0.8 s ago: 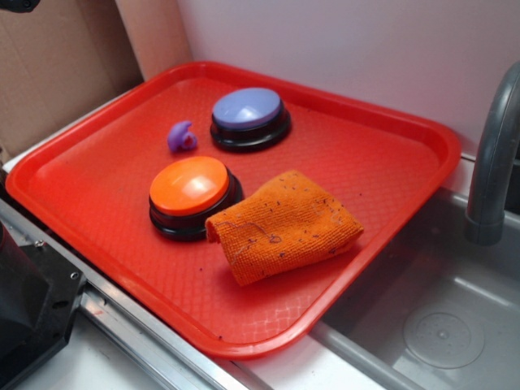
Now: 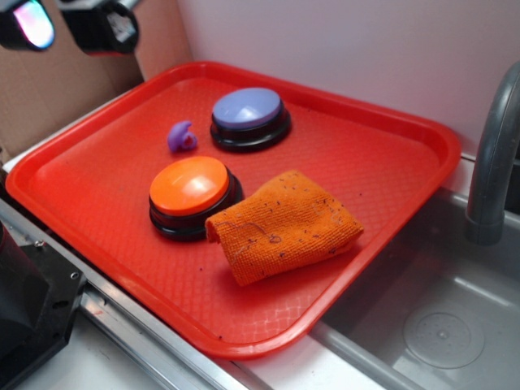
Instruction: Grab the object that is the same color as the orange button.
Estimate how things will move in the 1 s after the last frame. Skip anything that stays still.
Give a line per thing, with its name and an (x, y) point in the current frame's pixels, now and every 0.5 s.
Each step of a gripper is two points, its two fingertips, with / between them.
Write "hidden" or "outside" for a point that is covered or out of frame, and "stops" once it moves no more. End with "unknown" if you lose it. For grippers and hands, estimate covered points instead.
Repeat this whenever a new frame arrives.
black robot gripper: (39, 49)/(86, 52) (199, 169)/(258, 175) (236, 230)/(296, 243)

